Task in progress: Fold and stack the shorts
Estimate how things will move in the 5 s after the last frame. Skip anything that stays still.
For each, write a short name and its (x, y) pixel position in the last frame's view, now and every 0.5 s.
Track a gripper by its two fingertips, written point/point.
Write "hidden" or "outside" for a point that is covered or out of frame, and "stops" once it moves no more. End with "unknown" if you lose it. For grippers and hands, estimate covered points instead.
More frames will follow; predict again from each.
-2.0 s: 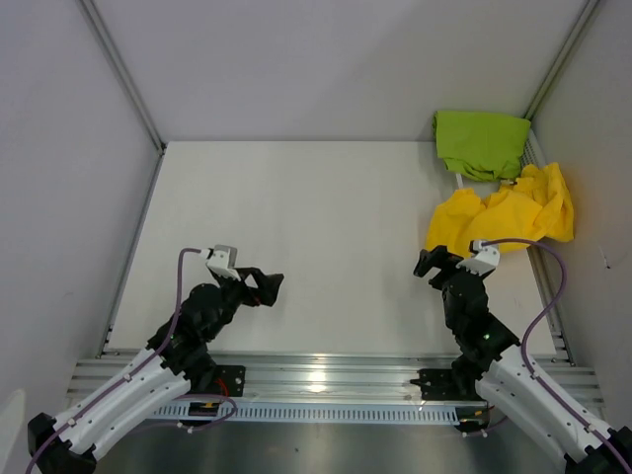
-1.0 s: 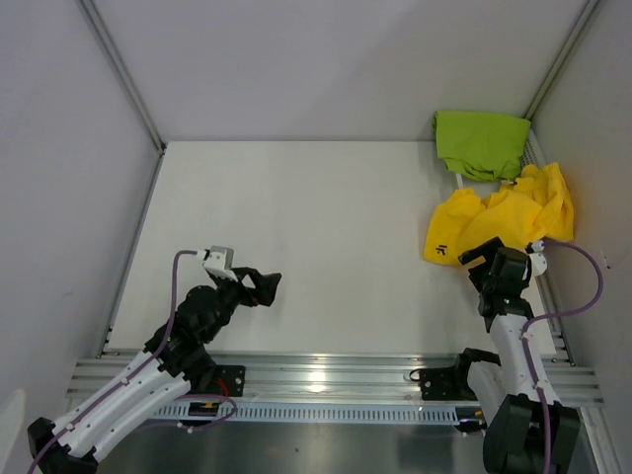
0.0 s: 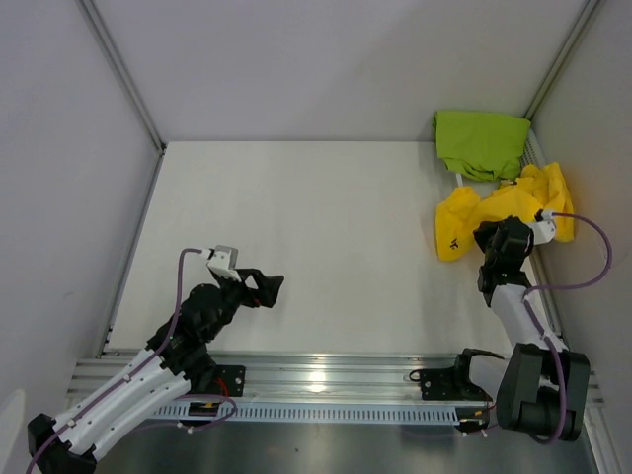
yellow shorts: (507, 211) (489, 170) (417, 130) (366, 162) (348, 206) (335, 235) (334, 236) (334, 236) (334, 236) (335, 230) (338, 212)
robot's left gripper: (252, 269)/(281, 275) (253, 269)/(283, 276) (254, 270)/(283, 276) (254, 270)/(283, 276) (246, 264)/(276, 269) (248, 267)/(278, 272) (251, 270)/(281, 275) (264, 274)/(293, 280) (274, 286)/(302, 293) (275, 285)/(304, 291) (278, 282)/(308, 288)
robot's right gripper: (485, 222)/(485, 222) (507, 93)/(507, 93) (403, 49)/(403, 49) (427, 75)/(427, 75) (289, 126)/(295, 127) (325, 139)/(349, 140) (361, 221)/(384, 221) (352, 230)/(373, 233) (352, 235)/(367, 239) (353, 227)/(353, 227) (368, 116)/(389, 127)

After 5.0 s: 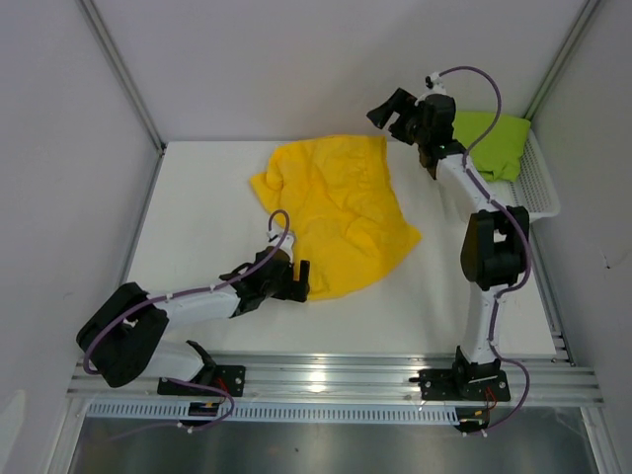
yellow shorts: (338, 211) (336, 215) (336, 215) (336, 215) (340, 214) (345, 214) (351, 214) (356, 214) (356, 207) (356, 209) (359, 225)
robot's left gripper: (278, 282)/(308, 288) (275, 281)/(304, 287) (274, 279)/(304, 285) (274, 278)/(303, 285) (275, 276)/(304, 285) (315, 267)/(346, 285) (366, 269)/(395, 292) (378, 267)/(399, 282) (337, 277)/(345, 281) (288, 253)/(292, 253) (240, 255)/(249, 255)
robot's right gripper: (368, 116)/(389, 127) (391, 188)/(413, 201) (414, 241)/(428, 256) (405, 230)/(415, 245) (415, 224)/(415, 224) (429, 199)/(429, 199) (428, 206)/(428, 206) (425, 207)/(425, 207) (434, 205)/(434, 205) (431, 212)/(431, 212) (434, 227)/(434, 227)

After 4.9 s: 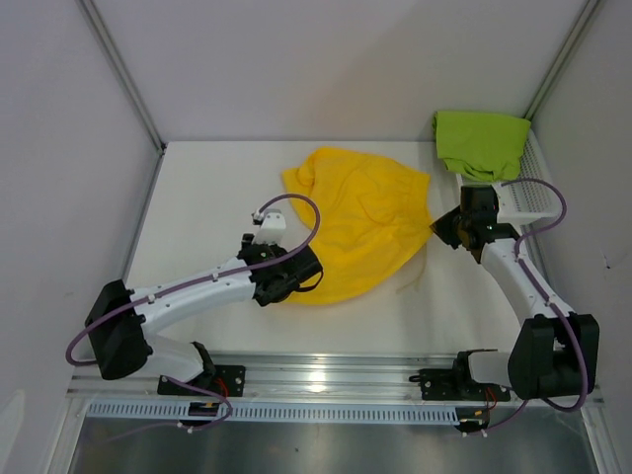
yellow shorts: (358, 225) (360, 227) (362, 228) (364, 229) (365, 229) (366, 226) (365, 216) (363, 217) (357, 212) (349, 203) (340, 201)
robot's left gripper: (240, 255)/(249, 255) (247, 280)/(274, 280) (257, 290)/(278, 288) (275, 298)/(290, 298) (284, 296)/(291, 296) (298, 291)/(298, 291) (255, 226)/(255, 226) (257, 239)/(257, 239) (252, 236)/(252, 236) (234, 226)/(234, 226) (224, 212)/(224, 212)
robot's right gripper: (434, 227)/(434, 227) (438, 233)/(438, 233) (446, 233)/(446, 233) (448, 230)/(448, 230) (447, 229)/(447, 229) (446, 229)/(446, 229) (451, 232)/(451, 232) (445, 239)/(445, 239) (445, 239)/(445, 239) (426, 206)/(442, 224) (415, 204)/(433, 216)

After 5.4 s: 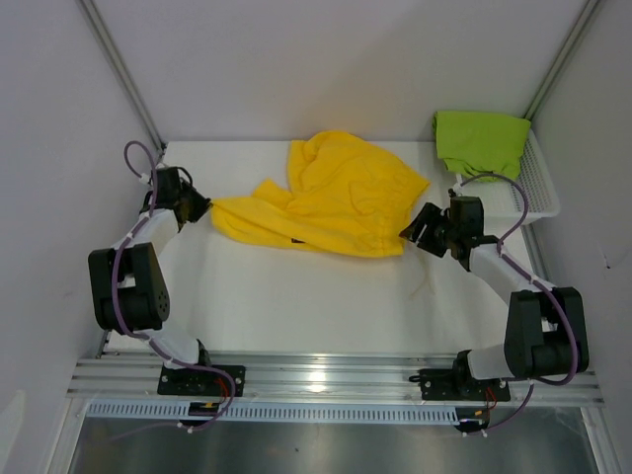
robot's left gripper: (210, 205)/(210, 205) (207, 203)/(207, 203) (207, 202)/(207, 202) (208, 202)/(208, 202) (208, 201)/(208, 201) (206, 202)/(206, 202) (206, 195)/(206, 195) (204, 203)/(212, 195) (199, 216)/(212, 199) (200, 225)/(213, 209) (200, 224)/(213, 208)
robot's right gripper: (401, 234)/(417, 243) (386, 233)/(399, 239) (385, 240)/(397, 245) (382, 243)/(393, 248) (380, 250)/(382, 251) (378, 251)/(378, 251) (392, 209)/(392, 209) (387, 197)/(389, 202) (384, 201)/(387, 207) (386, 202)/(389, 206) (377, 211)/(380, 214)

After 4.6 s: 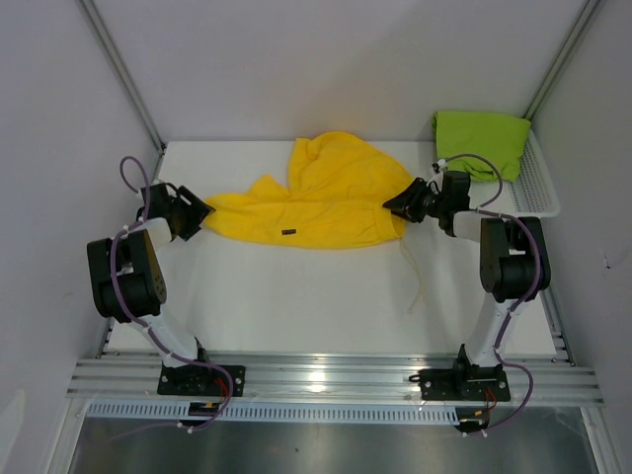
yellow shorts: (323, 197) (322, 197) (324, 196) (328, 194) (330, 191) (330, 191) (330, 191) (332, 190) (336, 186) (328, 164) (320, 154)
robot's left gripper: (200, 226)/(213, 210) (199, 224)/(212, 208) (202, 220)/(214, 204) (209, 224)/(218, 212) (215, 216)/(221, 209) (220, 216)/(228, 209) (228, 215)/(231, 212) (233, 213)/(233, 213) (232, 197)/(232, 197) (199, 137)/(199, 137) (164, 98)/(164, 98)
robot's right gripper: (384, 205)/(387, 209) (377, 215)/(377, 215) (384, 204)/(384, 204) (391, 206)/(391, 206) (395, 200)/(395, 200) (395, 198)/(395, 198) (395, 199)/(395, 199) (395, 200)/(395, 200) (404, 180)/(404, 180) (411, 145)/(411, 145) (444, 109)/(444, 109)

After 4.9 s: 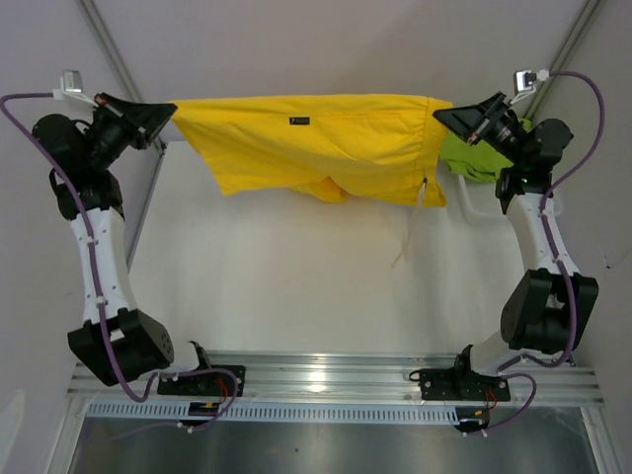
yellow shorts: (321, 146) (316, 190) (314, 198) (393, 196) (409, 202) (398, 211) (397, 214) (396, 215) (394, 216) (392, 214) (390, 212)
robot's left gripper: (174, 104)/(174, 104) (133, 94)/(133, 94) (126, 88)/(126, 88) (155, 106)/(155, 106) (250, 194)/(257, 184) (302, 185)/(308, 172) (323, 171)/(334, 170) (335, 165)/(344, 180) (359, 167)/(364, 185) (360, 192)/(363, 200) (352, 193)/(352, 194)
robot's right gripper: (436, 112)/(436, 112) (465, 113)/(465, 113) (446, 101)/(446, 101) (431, 105)/(431, 105) (421, 118)/(421, 118) (412, 132)/(412, 132) (409, 137)/(409, 137) (408, 138)/(408, 138) (405, 137)/(405, 137) (411, 118)/(411, 118) (412, 117)/(412, 117)

